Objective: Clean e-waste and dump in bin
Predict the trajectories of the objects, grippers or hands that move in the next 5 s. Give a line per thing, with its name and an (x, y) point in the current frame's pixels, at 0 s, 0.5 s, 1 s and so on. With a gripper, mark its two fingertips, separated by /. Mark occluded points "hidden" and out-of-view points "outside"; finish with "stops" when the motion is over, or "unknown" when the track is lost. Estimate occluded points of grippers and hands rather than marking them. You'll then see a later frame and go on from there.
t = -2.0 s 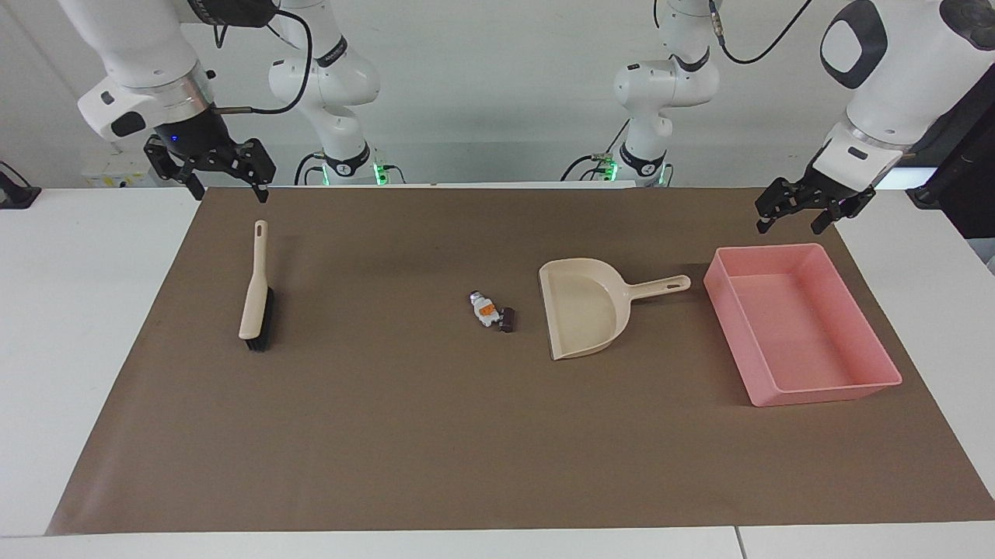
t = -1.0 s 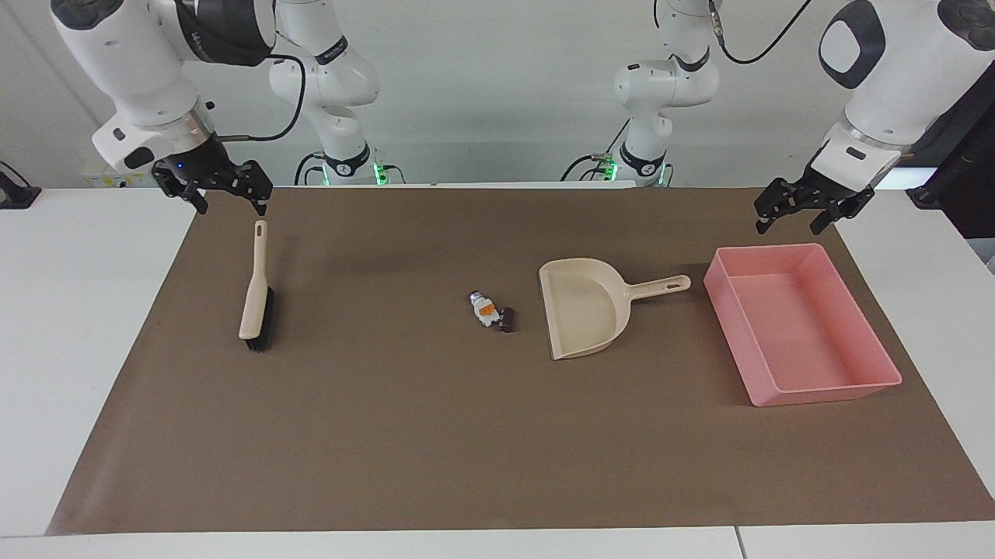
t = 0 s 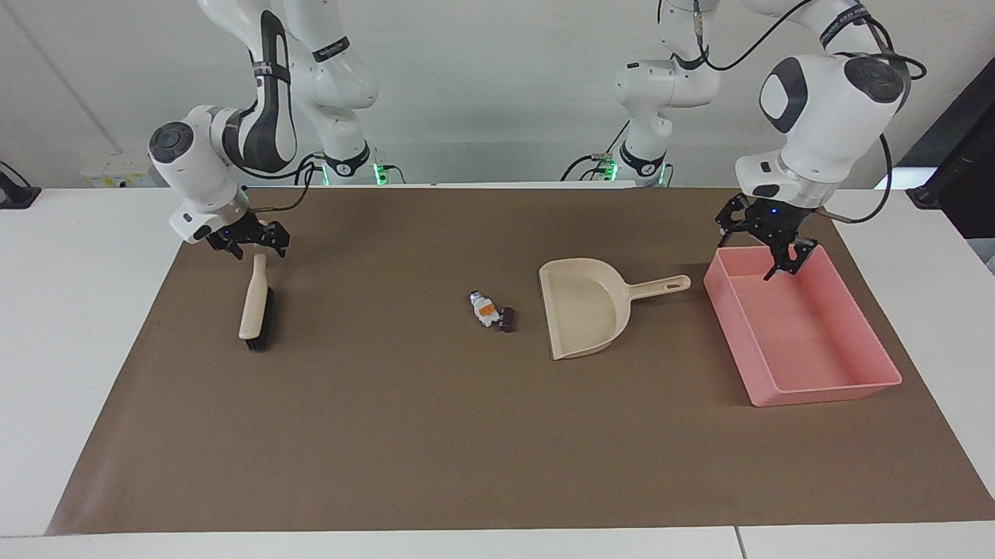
beige hand brush with black bristles: (257, 295) (257, 295) (257, 295) (260, 295) (292, 292) (365, 284) (419, 278) (452, 278) (492, 279) (544, 278) (565, 271)
small white component with coloured labels: (485, 307) (485, 307) (485, 307) (485, 307) (485, 307) (485, 307) (485, 307) (488, 308) (510, 308) (558, 305) (587, 307)
small dark cylindrical component: (507, 320) (507, 320) (507, 320) (507, 320) (507, 320) (507, 320) (507, 320) (508, 320) (526, 321) (566, 327) (583, 333)
robot's left gripper: (727, 245)/(769, 275) (687, 253)/(709, 289) (658, 263)/(673, 297) (644, 265)/(656, 298) (642, 269)/(653, 299) (640, 278)/(645, 293) (641, 279)/(644, 291) (642, 274)/(646, 286) (630, 272)/(635, 283) stops
robot's right gripper: (242, 257)/(281, 255) (245, 258)/(279, 255) (250, 259)/(275, 257) (260, 258)/(271, 257) (278, 250)/(290, 249) (364, 242)/(376, 242) (411, 235)/(422, 236) (442, 239)/(452, 239) (472, 244)/(482, 243) (541, 239)/(552, 237) (563, 230)/(574, 227)

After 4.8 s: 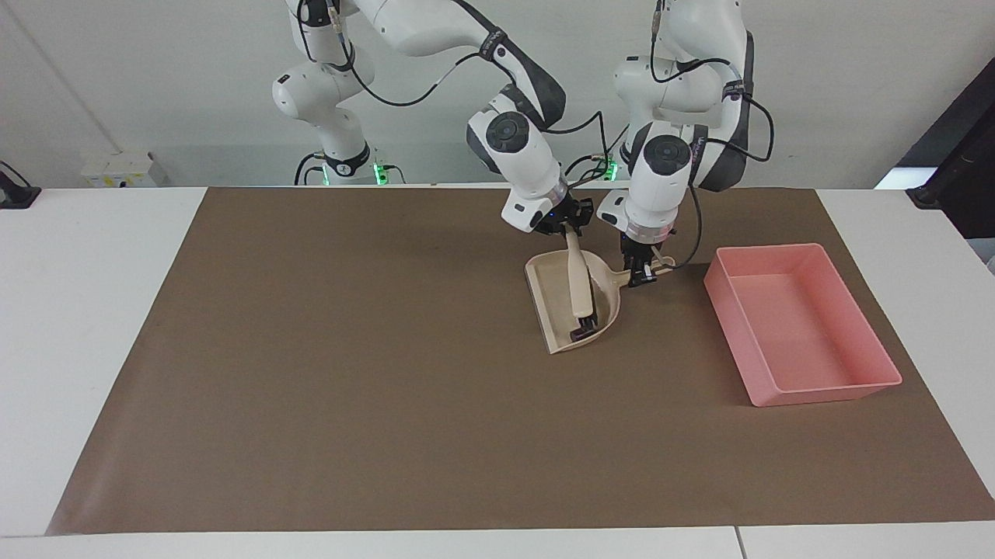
beige hand brush with black bristles: (580, 276) (533, 263) (392, 276) (291, 287) (253, 300) (251, 303) (255, 303) stops
beige dustpan: (578, 295) (582, 297) (606, 295) (669, 293) (760, 289) (818, 287) (847, 290) (859, 285) (879, 276) (901, 265) (900, 255)
small white component with coloured labels: (588, 306) (585, 309) (609, 309) (673, 308) (768, 302) (828, 299) (849, 302) (801, 312) (761, 321) (749, 323) (749, 323)
small dark cylindrical component: (583, 332) (584, 334) (609, 337) (676, 337) (778, 331) (836, 328) (854, 332) (826, 335) hidden hidden hidden
robot's left gripper: (629, 273)/(634, 284) (632, 276)/(637, 288) (650, 280)/(655, 293) (730, 275)/(737, 289) (824, 268)/(835, 280) (895, 254)/(907, 266) (921, 248)/(933, 261) (927, 234)/(938, 247) (933, 214)/(947, 227) (947, 199)/(963, 211) (945, 181)/(960, 193)
robot's right gripper: (568, 237)/(579, 234) (520, 215)/(532, 212) (389, 219)/(402, 220) (289, 233)/(302, 233) (249, 255)/(261, 254) (259, 263)/(270, 263) (261, 263)/(272, 263) (261, 263)/(277, 263) (231, 262)/(274, 262) (204, 233)/(257, 237) (186, 191)/(242, 198)

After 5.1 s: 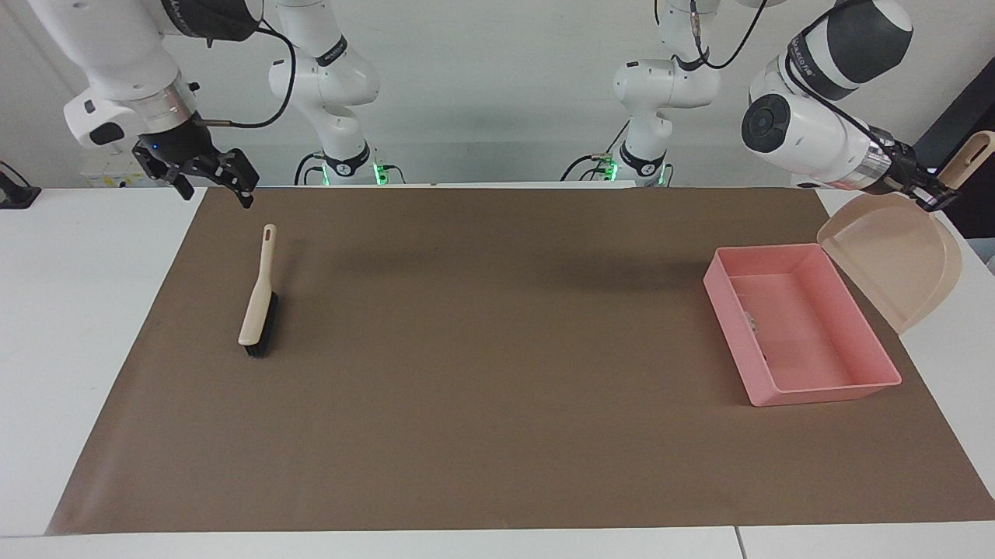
beige dustpan: (899, 253) (858, 266) (803, 292) (706, 298) (651, 297) (618, 304) (594, 304) stops
robot's left gripper: (944, 181)/(959, 193) (920, 208)/(930, 222) (879, 247)/(888, 260) (776, 275)/(780, 289) (712, 281)/(714, 294) (673, 288)/(675, 300) (648, 289)/(650, 302) (691, 281)/(710, 315) (752, 263)/(784, 297) (770, 245)/(822, 268) (781, 221)/(840, 229)

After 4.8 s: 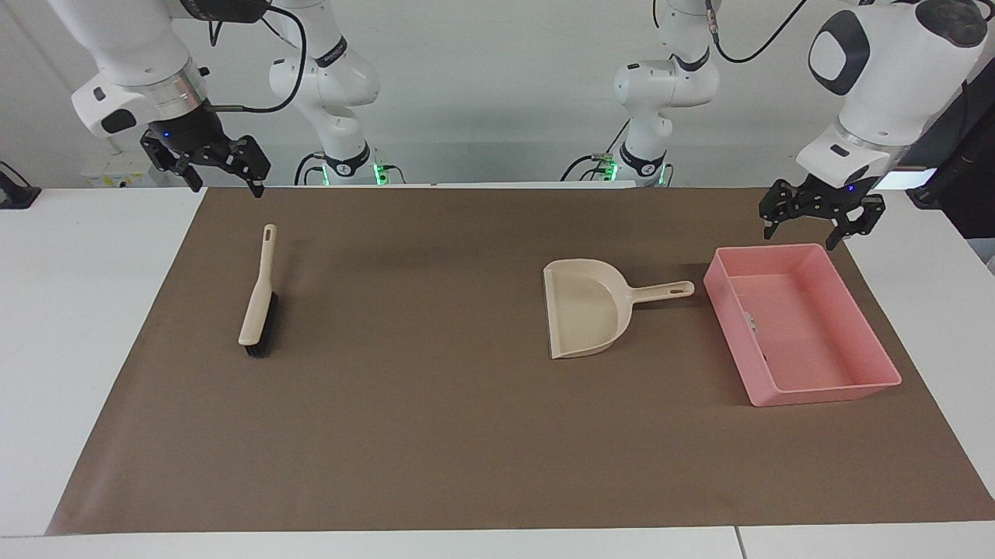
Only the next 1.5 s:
robot's left gripper: (774, 234)/(832, 243) (792, 216)/(849, 219) (785, 208)/(838, 208) (780, 212)/(833, 212)

